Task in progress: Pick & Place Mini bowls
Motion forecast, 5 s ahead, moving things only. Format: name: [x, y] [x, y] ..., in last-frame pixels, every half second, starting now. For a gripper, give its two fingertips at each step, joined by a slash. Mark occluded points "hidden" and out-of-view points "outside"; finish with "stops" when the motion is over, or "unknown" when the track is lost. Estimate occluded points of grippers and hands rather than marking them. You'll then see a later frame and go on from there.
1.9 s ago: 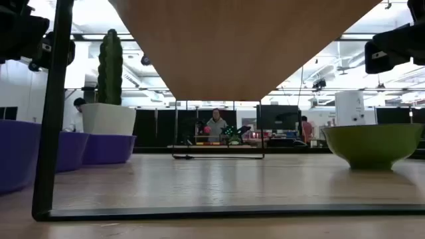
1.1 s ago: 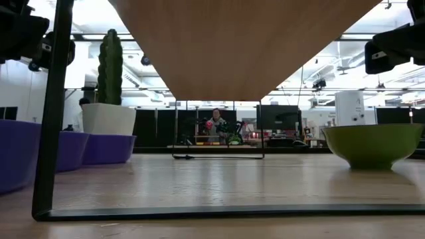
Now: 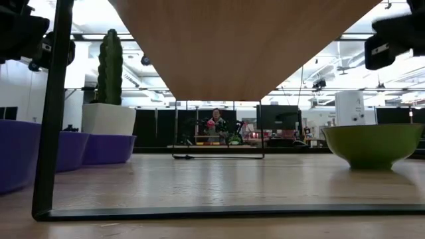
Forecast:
green bowl: [373, 146] [373, 146] [373, 146] [373, 146] [373, 146] [373, 146] [363, 131] [338, 93] [313, 55] [298, 33] hidden
robot's left gripper: [67, 24]/[67, 24] [71, 7]/[71, 7] [76, 1]/[76, 1] stops
robot's right gripper: [375, 25]/[375, 25] [367, 5]/[367, 5] [349, 9]/[343, 19] [393, 61]/[383, 65] [413, 110]/[402, 109] [416, 133]/[403, 129] [408, 140]/[407, 139] [385, 108]/[384, 107] [347, 59]/[347, 59] [302, 33]/[302, 33] [265, 30]/[265, 30]

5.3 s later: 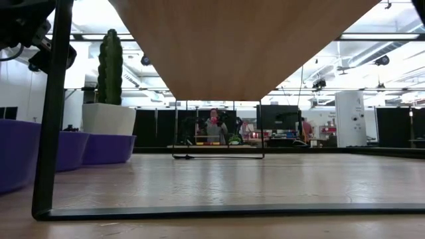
robot's right gripper: [250, 36]/[249, 36] [242, 52]/[241, 52] [239, 55]/[239, 55] [239, 62]/[239, 62] [240, 62]/[239, 62] [241, 52]/[235, 52] [253, 24]/[248, 26] outside outside outside outside

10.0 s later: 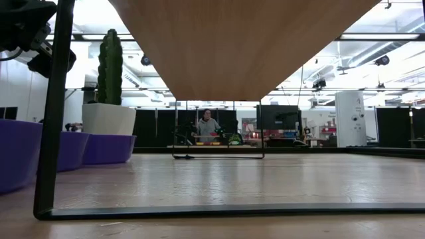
robot's right gripper: outside [266, 5]/[266, 5] [249, 23]/[249, 23] [246, 32]/[245, 32] [247, 38]/[247, 38] [246, 45]/[245, 45] [246, 45]/[245, 45] [246, 47]/[246, 47] [246, 47]/[246, 47] [248, 52]/[248, 52] [249, 50]/[243, 50]

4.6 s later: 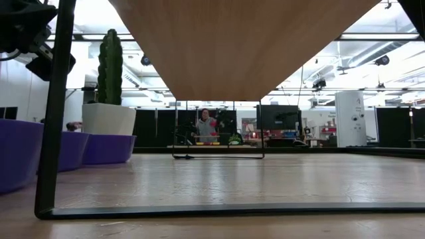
robot's left gripper: [76, 11]/[76, 11] [76, 11]/[76, 11] [76, 12]/[76, 12] [76, 13]/[76, 13] [76, 15]/[76, 15] [79, 17]/[79, 17] [99, 47]/[99, 47] [117, 54]/[114, 49] [127, 75]/[125, 72] [129, 86]/[127, 83] [130, 94]/[129, 91]
robot's right gripper: [248, 52]/[247, 52] [248, 48]/[242, 48] [248, 45]/[242, 45] [249, 42]/[243, 42] [249, 31]/[244, 31] [247, 18]/[244, 20] outside/[252, 1] outside outside outside outside

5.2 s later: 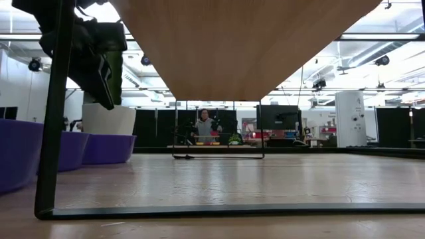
purple mini bowl: [104, 149] [104, 149] [104, 149] [104, 149] [104, 149] [101, 132] [104, 89] hidden hidden hidden hidden
robot's left gripper: [131, 98]/[130, 96] [130, 108]/[129, 107] [132, 109]/[131, 107] [131, 126]/[130, 125] [129, 135]/[128, 136] [122, 123]/[122, 123] [122, 78]/[122, 78] [134, 3]/[134, 3] outside outside outside
robot's right gripper: outside [362, 1]/[362, 1] [366, 30]/[366, 30] [364, 46]/[364, 46] stops

